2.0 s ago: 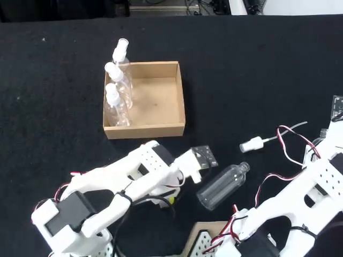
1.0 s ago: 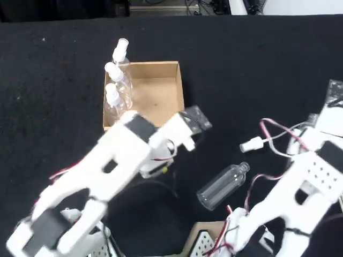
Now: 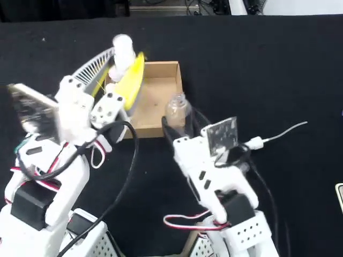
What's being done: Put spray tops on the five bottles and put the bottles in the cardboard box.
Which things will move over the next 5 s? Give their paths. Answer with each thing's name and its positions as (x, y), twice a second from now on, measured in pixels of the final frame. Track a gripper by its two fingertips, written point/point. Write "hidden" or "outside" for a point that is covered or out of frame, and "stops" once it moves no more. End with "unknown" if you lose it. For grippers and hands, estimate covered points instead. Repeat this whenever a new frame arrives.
clear plastic bottle: (179, 118) (171, 129) (170, 130) (169, 130) (169, 130) (169, 130) (193, 121) (205, 101) (190, 86) (180, 81) (171, 79)
white spray top: (123, 56) (163, 66) (163, 70) (162, 67) (167, 83) (167, 99) (194, 93) (210, 72) (190, 56) (182, 56) (171, 55)
left gripper: (115, 49)/(141, 53) (153, 58)/(181, 63) (154, 62)/(181, 68) (154, 58)/(179, 64) (162, 61)/(192, 74) (131, 49)/(166, 58) (69, 57)/(90, 57) (53, 88)/(61, 85) (63, 109)/(69, 106) (65, 112)/(71, 110) (65, 112)/(71, 110)
right gripper: (163, 117)/(190, 106) (153, 132)/(176, 112) (153, 131)/(177, 114) (152, 129)/(177, 114) (152, 129)/(177, 114) (152, 128)/(177, 114) (177, 114)/(206, 106) (188, 92)/(221, 88) (172, 78)/(202, 72) (165, 71)/(193, 67) (156, 71)/(183, 66)

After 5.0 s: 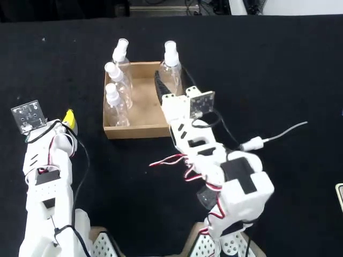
clear plastic bottle: (171, 79) (163, 83) (156, 87) (164, 83) (227, 66) (251, 62) (201, 71) (156, 84) (153, 89) (155, 83) (176, 69)
white spray top: (171, 55) (161, 58) (154, 61) (164, 59) (235, 40) (261, 32) (207, 42) (158, 57) (151, 63) (154, 59) (181, 45)
right gripper: (156, 71)/(183, 66) (148, 75)/(173, 70) (142, 78)/(165, 72) (149, 72)/(175, 67) (211, 57)/(243, 58) (235, 52)/(267, 56) (186, 64)/(214, 64) (143, 78)/(167, 74) (139, 80)/(163, 74) (141, 75)/(166, 70) (163, 61)/(190, 57)

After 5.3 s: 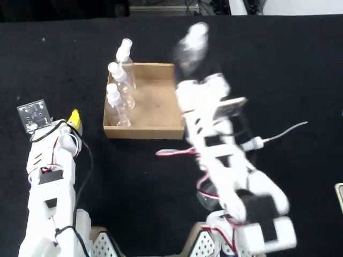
clear plastic bottle: (189, 60) (293, 86) (332, 136) (333, 137) (335, 136) (337, 134) (337, 132) (334, 135) (333, 141) (336, 142) (338, 140)
white spray top: (197, 37) (292, 35) hidden hidden hidden hidden hidden hidden hidden hidden hidden
right gripper: (175, 52)/(205, 50) (280, 76)/(305, 87) (324, 125)/(341, 142) (324, 127)/(341, 145) (326, 125)/(342, 143) (329, 122)/(342, 140) (330, 121)/(342, 139) (327, 127)/(342, 143) (327, 135)/(341, 150) (330, 135)/(342, 150) (332, 133)/(342, 149)

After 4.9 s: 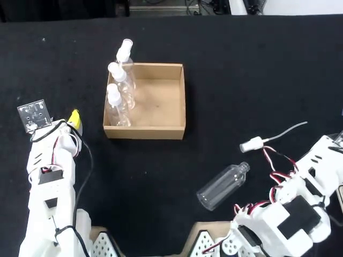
clear plastic bottle: (338, 141) (338, 139) (337, 138) (336, 138) (334, 140) (335, 140) (338, 141) (316, 130) (252, 102) (195, 81) (165, 93)
white spray top: hidden hidden hidden hidden hidden hidden hidden hidden hidden (203, 57) (170, 77)
right gripper: (332, 134)/(342, 149) (332, 132)/(342, 148) (331, 131)/(342, 147) (330, 131)/(342, 147) (328, 134)/(342, 149) (329, 133)/(342, 149) (332, 133)/(342, 149) (309, 122)/(320, 136) (241, 95)/(263, 102) (181, 76)/(210, 75) (151, 90)/(177, 80)

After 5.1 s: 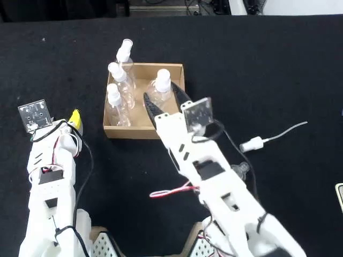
clear plastic bottle: (159, 95) (153, 97) (151, 96) (149, 96) (148, 95) (150, 94) (152, 93) stops
white spray top: (163, 81) (154, 78) (151, 76) (147, 75) (146, 74) (148, 73) (151, 72) stops
right gripper: (145, 93)/(171, 81) (139, 90)/(162, 80) (137, 91)/(161, 81) (136, 91)/(160, 82) (136, 91)/(163, 81) (140, 89)/(173, 79) (143, 88)/(182, 76) (165, 95)/(206, 85) (233, 132)/(269, 128) (231, 154)/(263, 153) (221, 171)/(248, 171)

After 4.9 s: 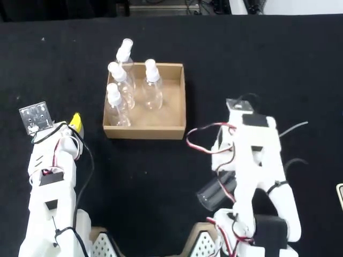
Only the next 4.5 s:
clear plastic bottle: (222, 186) (222, 190) (232, 187) (255, 180) (250, 181) (249, 182) hidden hidden (249, 182) (249, 182)
white spray top: (263, 140) (263, 140) (263, 140) (263, 140) (263, 140) (263, 140) (258, 142) (253, 144) stops
right gripper: (222, 169)/(250, 170) (215, 181)/(241, 172) (223, 179)/(242, 172) (245, 167)/(265, 162) (254, 153)/(275, 139) (244, 153)/(263, 140) (236, 154)/(255, 140) (227, 154)/(247, 139) (242, 156)/(250, 136) (246, 155)/(248, 136)

